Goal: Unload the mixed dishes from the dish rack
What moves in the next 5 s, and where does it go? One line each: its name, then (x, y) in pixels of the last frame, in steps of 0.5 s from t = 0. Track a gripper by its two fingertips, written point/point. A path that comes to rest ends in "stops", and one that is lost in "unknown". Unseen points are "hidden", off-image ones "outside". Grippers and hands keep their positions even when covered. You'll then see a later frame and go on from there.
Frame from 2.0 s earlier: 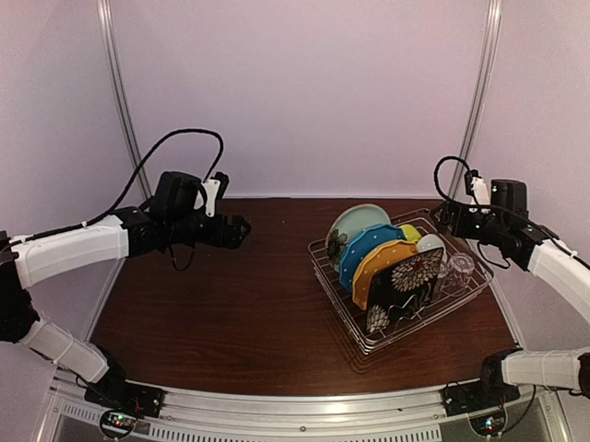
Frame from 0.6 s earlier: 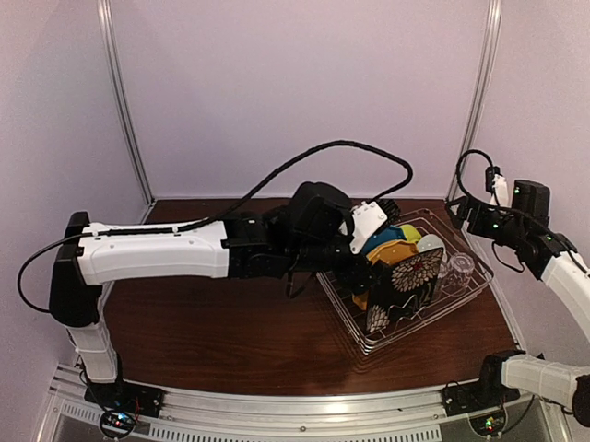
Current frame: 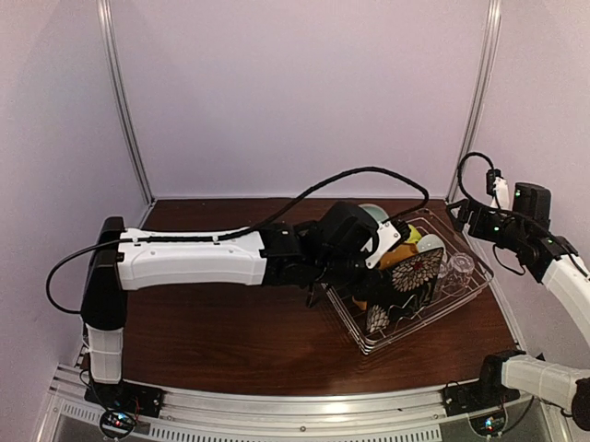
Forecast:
black square floral plate: (403, 289) (403, 289) (403, 289) (403, 289) (403, 289) (403, 289) (411, 280) (419, 271) (423, 261) (400, 236) (325, 165)
robot's left gripper: (375, 261)/(390, 280) (383, 265)/(395, 279) (387, 271)/(396, 281) (388, 275)/(392, 279) (387, 274)/(391, 278) (387, 274)/(391, 278) (381, 270)/(385, 274) (379, 257)/(383, 260) (401, 243)/(405, 247) (374, 223)/(378, 226) (289, 157)/(293, 157)
robot's right gripper: (447, 208)/(474, 216) (447, 212)/(473, 220) (446, 213)/(473, 221) (449, 213)/(476, 222) (449, 213)/(476, 222) (449, 213)/(476, 222) (450, 213)/(476, 222) (450, 213)/(477, 222) (452, 213)/(478, 222) (460, 205)/(487, 215) (459, 204)/(486, 215)

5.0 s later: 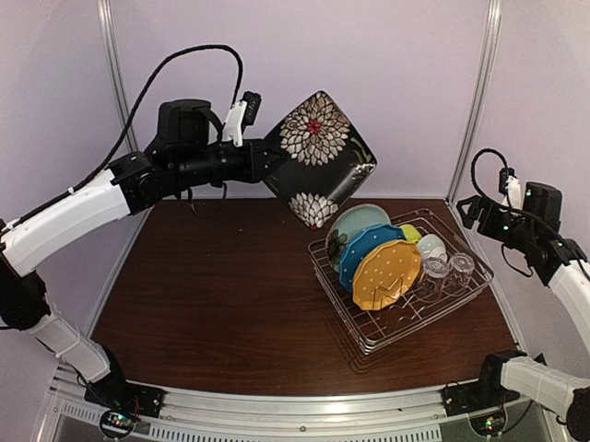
black square floral plate: (319, 160) (255, 182) (249, 203) (249, 224) (249, 234) stops
robot's left gripper: (284, 155)/(288, 155) (228, 185)/(231, 183) (224, 210)/(226, 207) (224, 233)/(226, 231) (228, 240)/(230, 238) (226, 240)/(231, 231) (221, 245)/(230, 232) (217, 245)/(229, 232) (216, 250)/(231, 237) (210, 253)/(229, 238) (199, 228)/(223, 214)
robot's right gripper: (459, 204)/(485, 215) (455, 205)/(481, 216) (450, 210)/(475, 219) stops

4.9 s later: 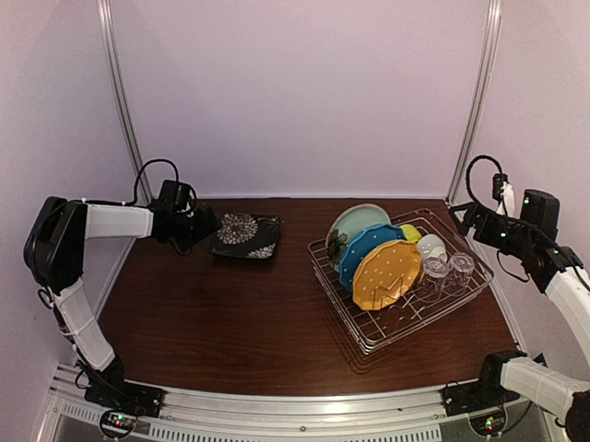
robot's left gripper: (199, 240)/(222, 225) (224, 187)/(254, 183) (295, 186)/(325, 201) (351, 224)/(375, 250) (362, 234)/(382, 257) (368, 244)/(383, 261) (372, 249)/(381, 259) (373, 248)/(383, 258) (372, 261)/(381, 271) stops
robot's right gripper: (450, 210)/(475, 220) (451, 214)/(475, 222) (447, 219)/(471, 228) stops

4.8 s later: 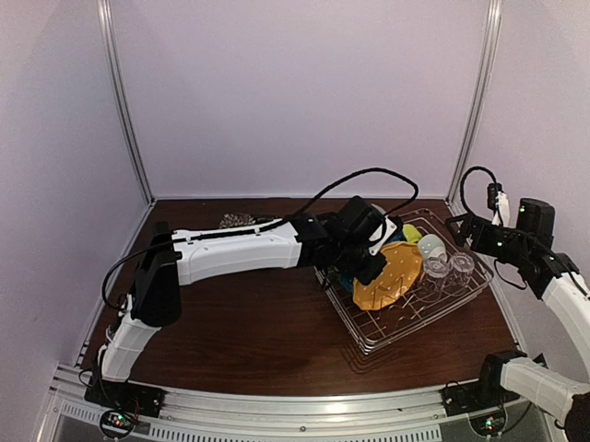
yellow polka-dot plate: (387, 275) (385, 273) (383, 263) (382, 253) (386, 238) (341, 204) (277, 192) (243, 197) (241, 209) (242, 221) (242, 224)
robot's left gripper: (375, 262)/(381, 267) (374, 261)/(380, 267) (372, 256)/(377, 262) (369, 239)/(376, 244) (375, 222)/(381, 228) (328, 184)/(335, 187) (251, 187)/(257, 186) (221, 198)/(225, 195) (222, 211)/(226, 207) (223, 223)/(227, 219) (225, 227)/(228, 224)

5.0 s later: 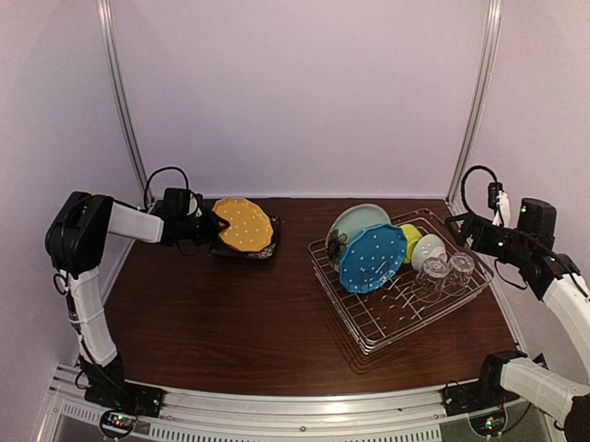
robot's left gripper: (225, 228)/(228, 224) (223, 227)/(228, 222) (218, 233)/(227, 224) (214, 237)/(225, 228) (209, 238)/(222, 229) (205, 231)/(218, 223) (206, 230)/(215, 225) (210, 230)/(217, 226) (212, 231)/(219, 227) (199, 192)/(221, 184) (236, 155)/(266, 160)

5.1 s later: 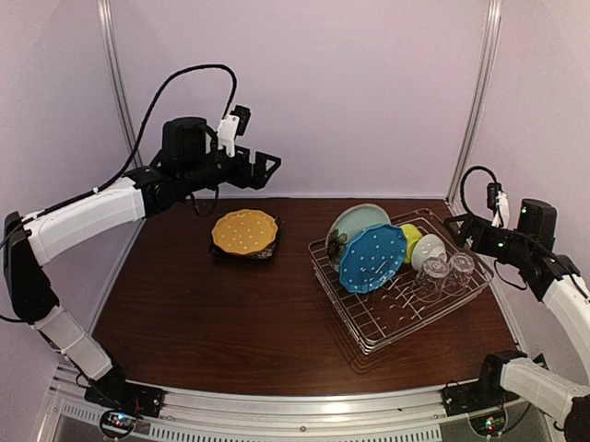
blue polka-dot plate: (372, 259) (372, 259) (372, 259) (372, 259) (372, 258) (372, 258) (372, 258) (367, 257) (365, 256) (362, 254) (360, 250)
robot's left gripper: (248, 153)/(279, 162) (315, 170)/(340, 191) (344, 217)/(362, 238) (352, 227)/(364, 242) (360, 240)/(367, 247) (361, 242)/(366, 247) (360, 241)/(366, 246) (355, 239)/(361, 244) (354, 237)/(360, 241) (354, 236)/(360, 241) (347, 220)/(353, 224)

